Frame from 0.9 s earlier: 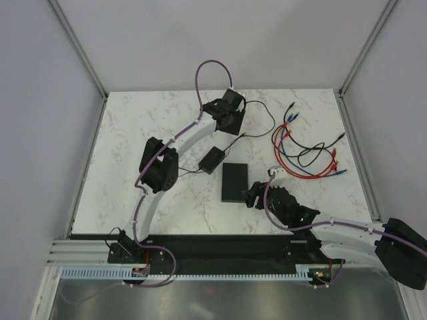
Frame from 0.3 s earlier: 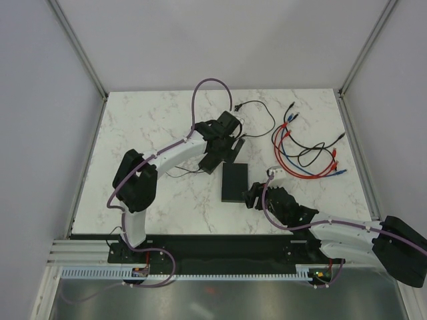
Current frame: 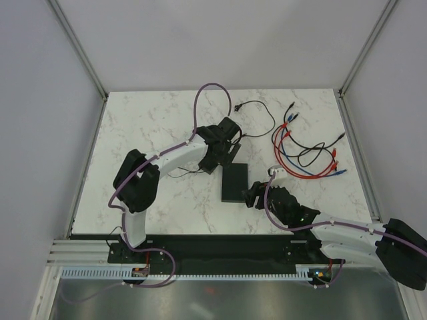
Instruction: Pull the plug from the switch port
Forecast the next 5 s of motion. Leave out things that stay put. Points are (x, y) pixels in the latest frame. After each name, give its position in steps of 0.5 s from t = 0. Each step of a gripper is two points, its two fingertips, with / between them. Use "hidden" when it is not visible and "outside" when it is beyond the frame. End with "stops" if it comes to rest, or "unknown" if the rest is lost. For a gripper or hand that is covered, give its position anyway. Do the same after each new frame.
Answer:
black power adapter with cord: (212, 160) (211, 160) (204, 155) (185, 149) (169, 149) stops
flat black network switch: (235, 183) (235, 183) (235, 183) (235, 183) (235, 183) (235, 183) (235, 183) (230, 179) (225, 175) stops
robot's left gripper: (208, 155)/(224, 164) (203, 158)/(219, 167) (197, 153)/(210, 158) (177, 149)/(190, 152) (163, 148)/(174, 150) (170, 147)/(181, 149) (187, 176)/(206, 178) (176, 186)/(192, 185) (188, 193)/(197, 191) (199, 195)/(208, 190) (207, 190)/(215, 184)
robot's right gripper: (242, 192)/(255, 190) (242, 192)/(255, 189) (242, 192)/(255, 189) (258, 182)/(269, 182) (251, 193)/(264, 193) (238, 194)/(252, 192) (237, 202)/(250, 199) (214, 200)/(224, 198) (230, 159)/(244, 158) (233, 160)/(243, 157) (230, 160)/(239, 158)

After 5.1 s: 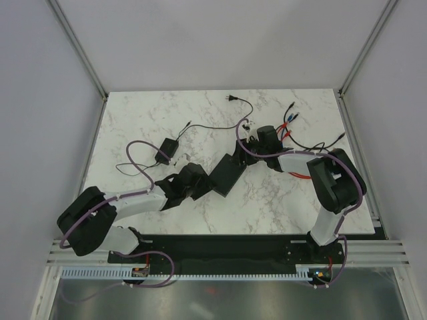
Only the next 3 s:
flat black network switch: (225, 175) (226, 173) (227, 169) (225, 164) stops
robot's left gripper: (207, 190)/(216, 184) (209, 186)/(218, 180) (208, 178)/(217, 172) (206, 163)/(215, 160) (207, 158)/(216, 156) (206, 157)/(215, 154) (198, 151)/(216, 145)
robot's right gripper: (230, 161)/(239, 158) (232, 161)/(238, 160) (238, 159)/(242, 158) (239, 159)/(243, 158) (239, 161)/(244, 160) (235, 164)/(244, 162) (236, 159)/(252, 157)

